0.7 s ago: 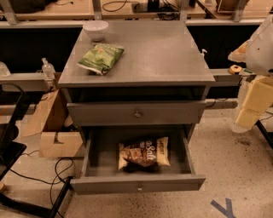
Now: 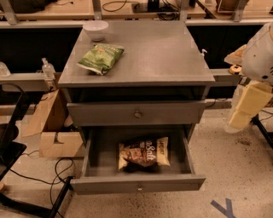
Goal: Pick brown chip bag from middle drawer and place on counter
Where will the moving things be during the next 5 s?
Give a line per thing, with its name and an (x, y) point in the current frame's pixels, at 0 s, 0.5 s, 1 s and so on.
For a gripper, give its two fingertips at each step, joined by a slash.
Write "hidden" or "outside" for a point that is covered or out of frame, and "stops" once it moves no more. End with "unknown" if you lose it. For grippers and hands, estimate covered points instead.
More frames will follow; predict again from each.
robot gripper: (224, 60)/(227, 130) (205, 95)/(207, 157) (185, 115)/(180, 168) (180, 113)/(171, 160) (172, 118)/(162, 161) (161, 126)/(153, 166) (150, 134)/(144, 171) (147, 138)/(140, 170) (144, 143)/(136, 169) (142, 147)/(136, 163) (142, 147)/(136, 162)

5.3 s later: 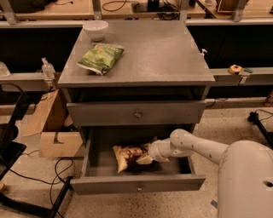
brown chip bag: (140, 155) (145, 148) (151, 142) (155, 129) (156, 105) (155, 85) (154, 66) (154, 53) (154, 53) (158, 44) (161, 35)
robot gripper: (142, 147)/(136, 161) (148, 139)/(142, 153) (153, 131)/(147, 145) (158, 117)/(151, 132) (160, 91)/(150, 108) (157, 72)/(148, 89) (154, 52)/(145, 71) (152, 39)/(144, 59) (153, 39)/(145, 59) (157, 31)/(149, 50) (160, 22)/(153, 41)

